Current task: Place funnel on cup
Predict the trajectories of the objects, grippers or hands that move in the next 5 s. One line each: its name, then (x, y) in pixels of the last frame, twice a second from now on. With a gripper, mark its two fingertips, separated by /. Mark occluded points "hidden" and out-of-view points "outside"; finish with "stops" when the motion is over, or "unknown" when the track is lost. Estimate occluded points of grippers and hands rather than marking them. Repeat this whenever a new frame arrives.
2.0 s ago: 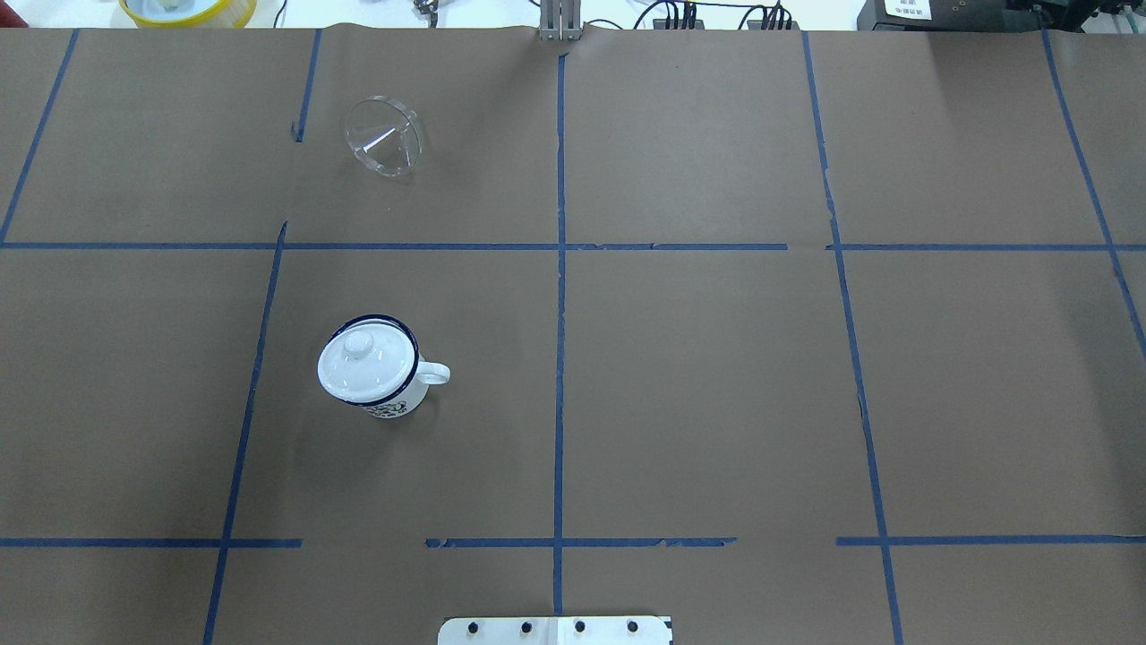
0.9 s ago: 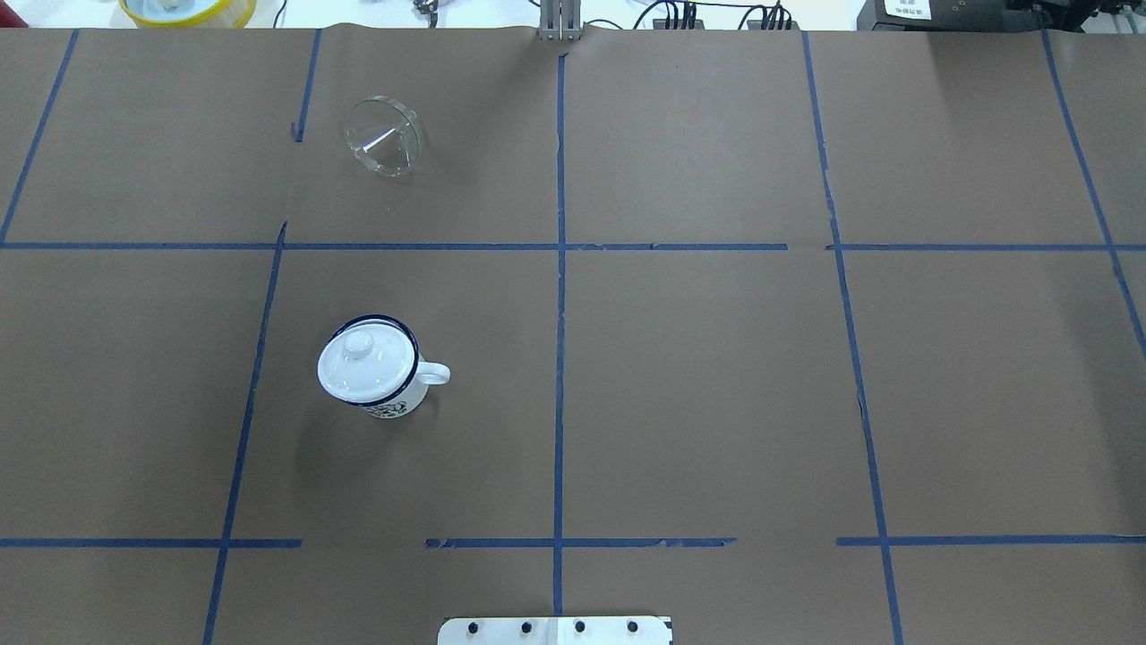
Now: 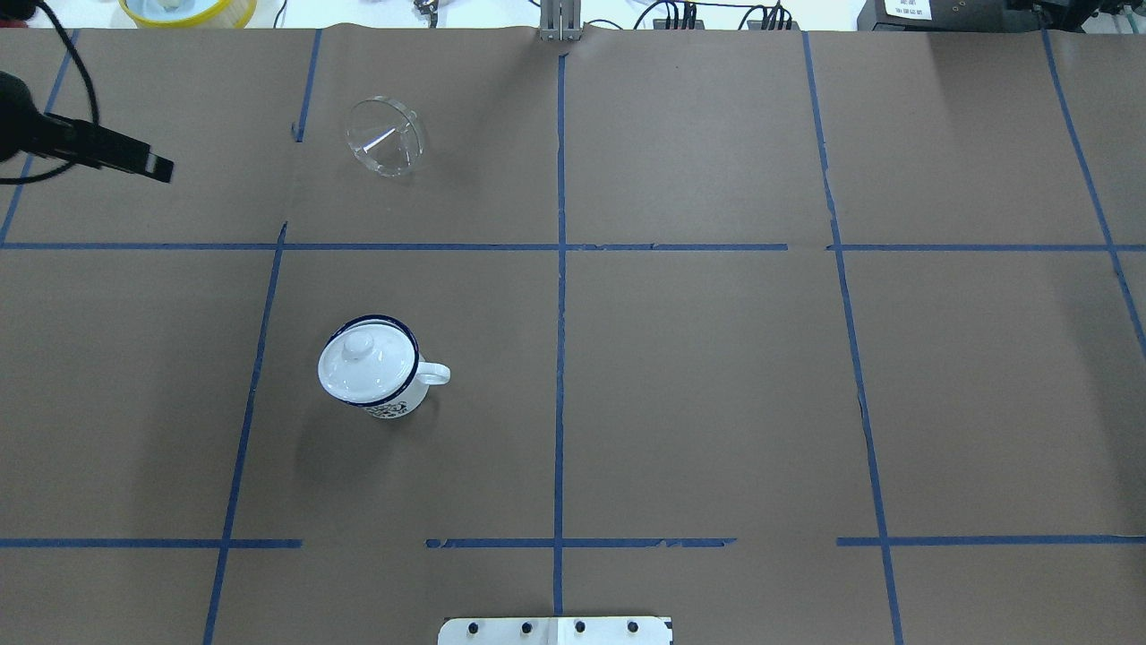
white round lid: (365, 362) (365, 362) (365, 362) (365, 362) (365, 362) (367, 361) (371, 360) (309, 328) (256, 353) (275, 394) (284, 404)
robot's left gripper: (105, 161)/(169, 175) (245, 256)/(321, 262) (307, 317)/(381, 319) (327, 335)/(394, 336) (336, 342)/(398, 343) (347, 346)/(390, 347) (351, 341)/(379, 341) (285, 309)/(316, 311) (231, 342)/(259, 344) (255, 394)/(282, 394) (261, 400)/(287, 400)

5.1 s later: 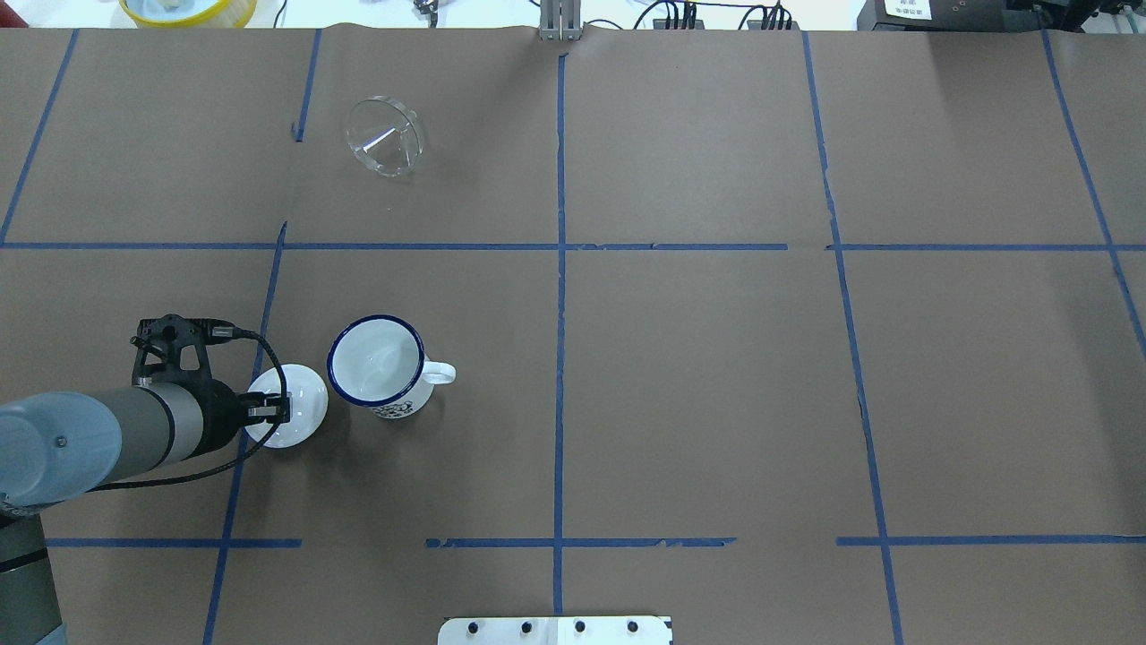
clear glass funnel: (385, 136) (385, 136) (385, 136) (385, 136) (385, 136) (385, 136) (385, 136) (380, 129) (383, 100) (374, 126) (331, 236)
robot's left gripper: (264, 400)/(290, 400) (254, 397)/(305, 397) (257, 333)/(323, 319) (336, 240)/(382, 192) (376, 181)/(402, 123) (381, 150)/(402, 97) (379, 119)/(391, 84) (385, 93)/(387, 89) (408, 39)/(409, 37) (391, 59)/(393, 56) (338, 230)/(341, 229)

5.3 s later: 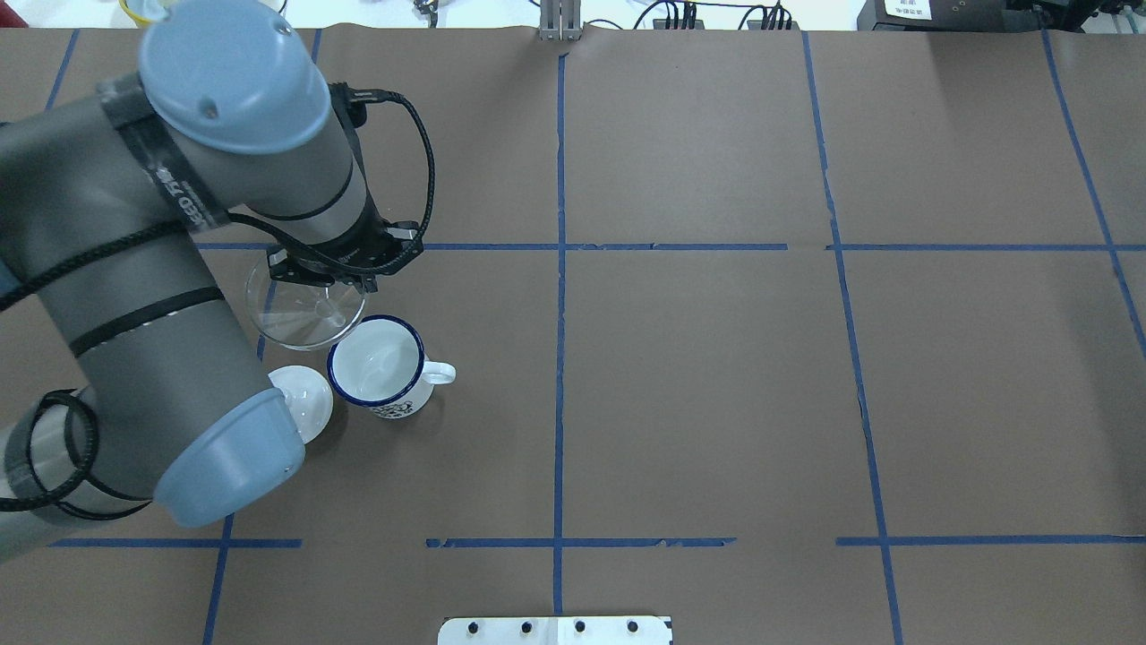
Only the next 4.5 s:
clear glass funnel: (306, 299) (344, 329) (367, 355) stops
robot's left gripper: (367, 282)/(371, 282) (401, 315)/(405, 315) (417, 346)/(420, 345) (418, 355)/(423, 355) (377, 325)/(434, 325) (175, 241)/(244, 261) outside outside outside outside

